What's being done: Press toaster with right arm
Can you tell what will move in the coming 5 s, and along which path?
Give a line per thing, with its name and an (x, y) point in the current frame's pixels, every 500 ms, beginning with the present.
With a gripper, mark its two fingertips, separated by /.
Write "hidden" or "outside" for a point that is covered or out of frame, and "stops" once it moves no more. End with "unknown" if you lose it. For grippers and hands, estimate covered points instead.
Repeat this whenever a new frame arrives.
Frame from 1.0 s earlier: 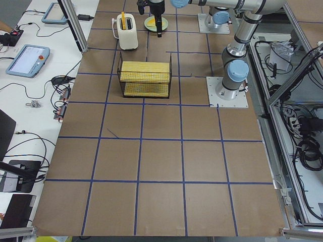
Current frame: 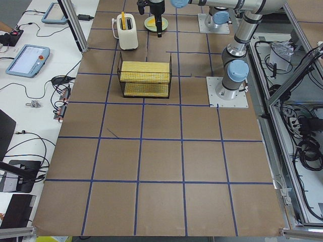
left gripper: outside outside outside outside outside outside (124, 11)/(124, 10) (123, 13)/(123, 12) (123, 16)/(123, 15) (123, 17)/(123, 16) (124, 18)/(124, 17)

